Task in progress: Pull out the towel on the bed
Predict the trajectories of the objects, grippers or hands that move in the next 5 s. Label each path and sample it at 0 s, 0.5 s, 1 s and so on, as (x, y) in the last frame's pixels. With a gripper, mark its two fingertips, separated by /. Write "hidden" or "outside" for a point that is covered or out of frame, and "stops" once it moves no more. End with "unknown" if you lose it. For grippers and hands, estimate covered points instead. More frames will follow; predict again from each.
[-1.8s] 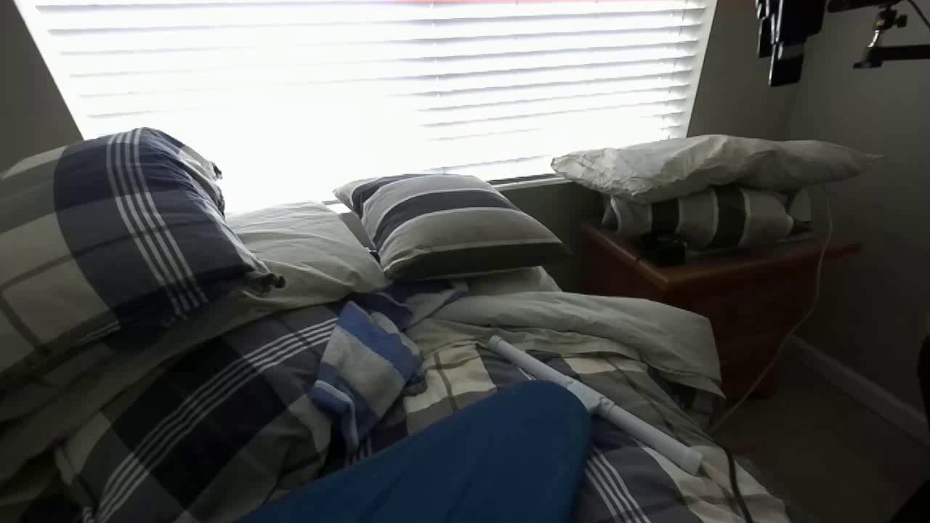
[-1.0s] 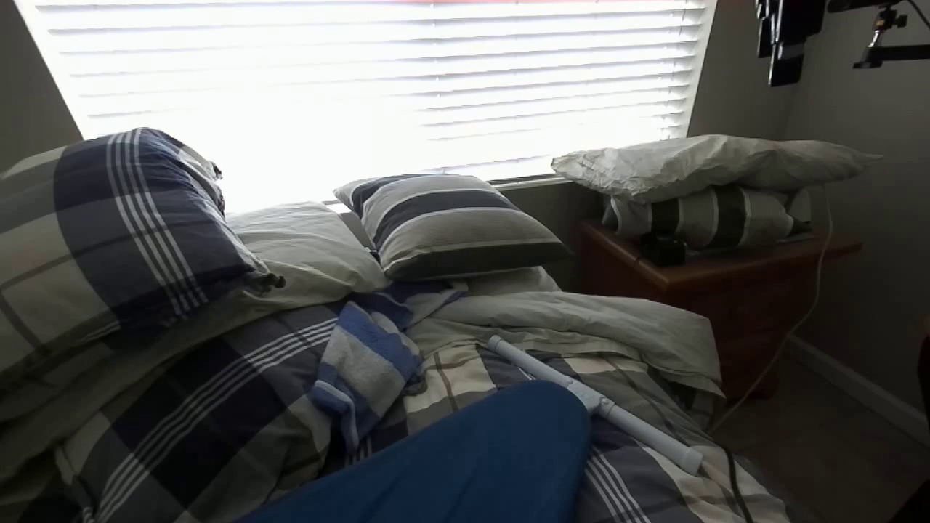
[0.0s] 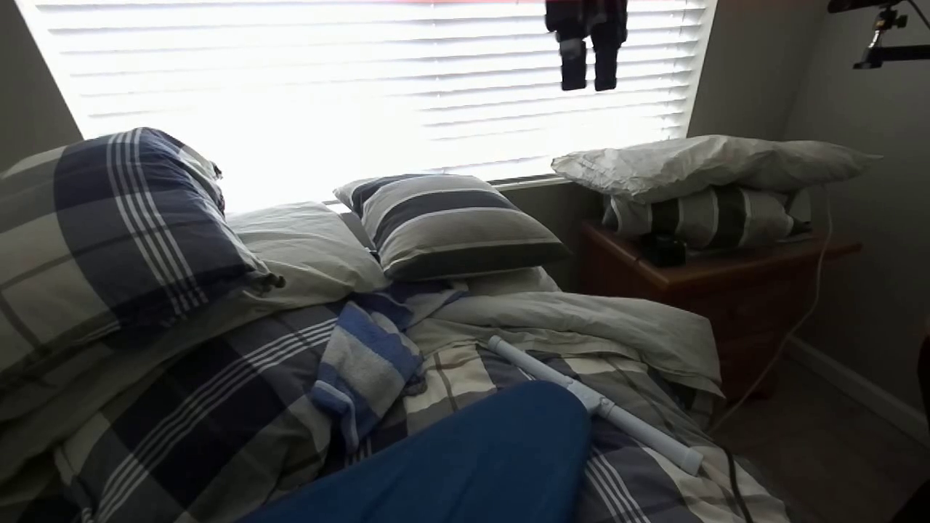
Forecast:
gripper: (605, 91)/(575, 91) (506, 167)/(440, 173) (454, 192)/(380, 197) (453, 190)/(379, 195) (453, 190)/(379, 195) (434, 220)/(355, 224) (403, 295)/(334, 298) (395, 321)/(333, 325) stops

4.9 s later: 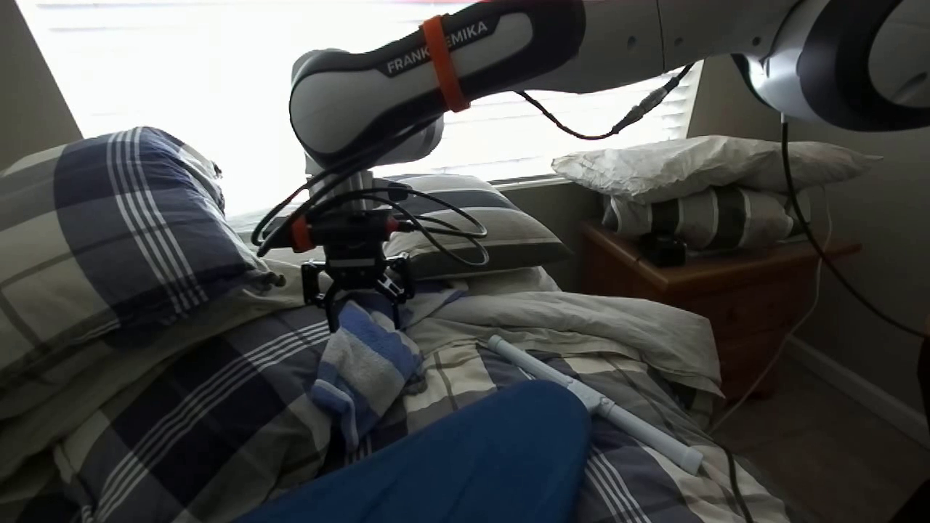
blue and white striped towel: (378, 349) (378, 349) (378, 349) (379, 351) (378, 349) (375, 345) (359, 330) (379, 343) (398, 357) (414, 370) (421, 378)
gripper: (397, 327)/(338, 330) (389, 331)/(333, 331) (375, 342)/(320, 338) (404, 351)/(355, 354) (385, 344)/(365, 344) (367, 333)/(362, 333) (348, 296)/(343, 296) (375, 307)/(369, 307) (412, 330)/(406, 330) (428, 373)/(421, 374) (433, 374)/(426, 375)

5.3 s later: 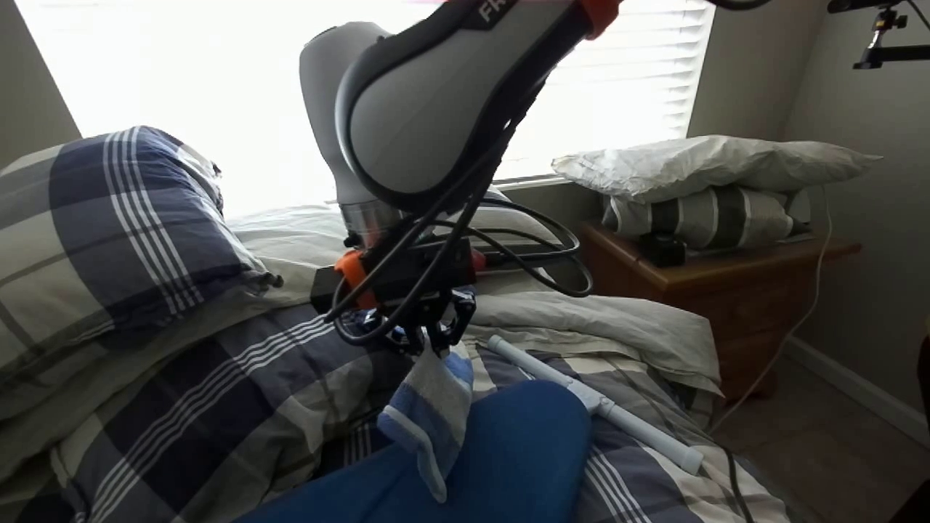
blue and white striped towel: (424, 378) (465, 380) (505, 382) (537, 375) (554, 339) (571, 317) (597, 323) (610, 295) (631, 261) (667, 240) (674, 242)
gripper: (439, 372)/(432, 373) (490, 433)/(481, 436) (581, 442)/(570, 445) (617, 373)/(606, 375) (666, 297)/(654, 298) (688, 251)/(674, 252) (752, 265)/(732, 266) (766, 198)/(748, 199) (830, 104)/(810, 104) outside outside

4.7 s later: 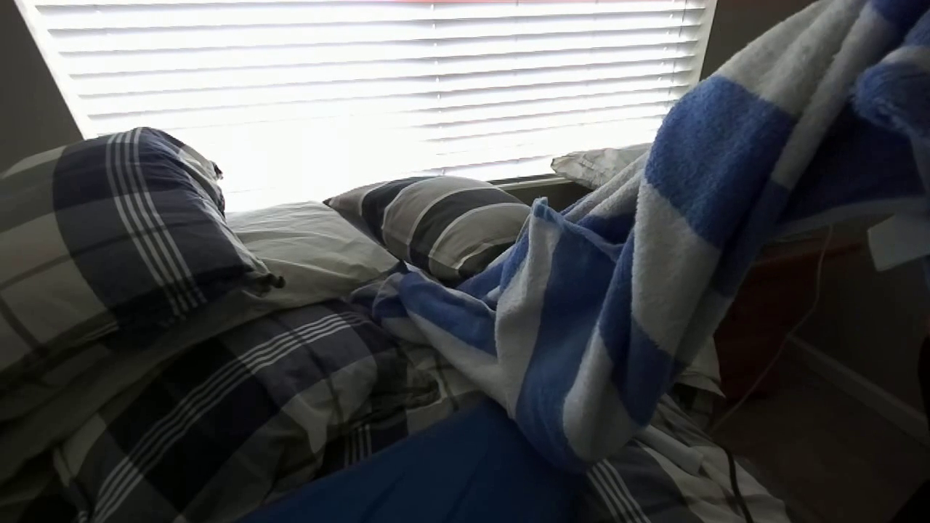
blue and white striped towel: (668, 243) (677, 241) (681, 239) (686, 252) (692, 274) (697, 296) (701, 321) (706, 339) stops

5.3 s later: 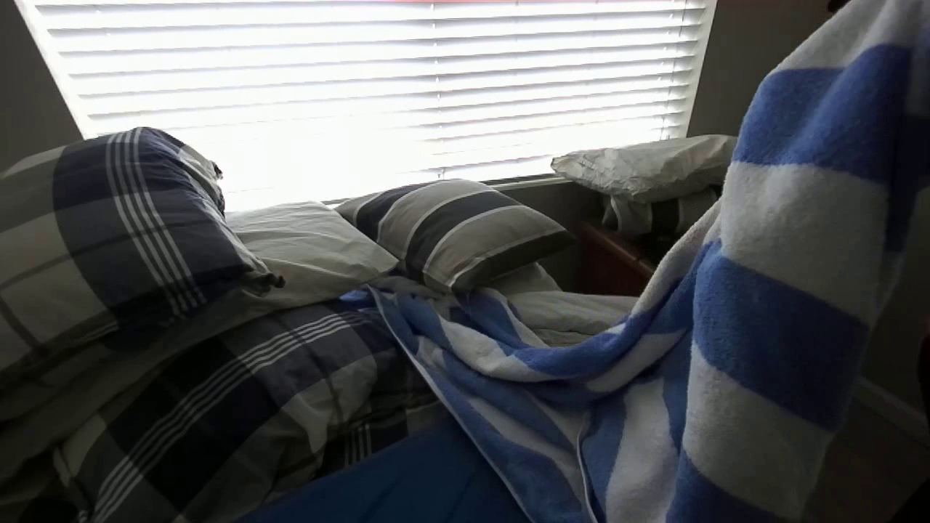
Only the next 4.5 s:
blue and white striped towel: (700, 334) (683, 329) (674, 334) (594, 364) (557, 399) (543, 418) stops
gripper: outside outside (885, 6)/(868, 4) (645, 146)/(635, 141) (567, 316)/(557, 310) (530, 436)/(521, 431) (508, 506)/(481, 488) (599, 420)/(529, 370) (720, 363)/(633, 312) (718, 366)/(631, 315)

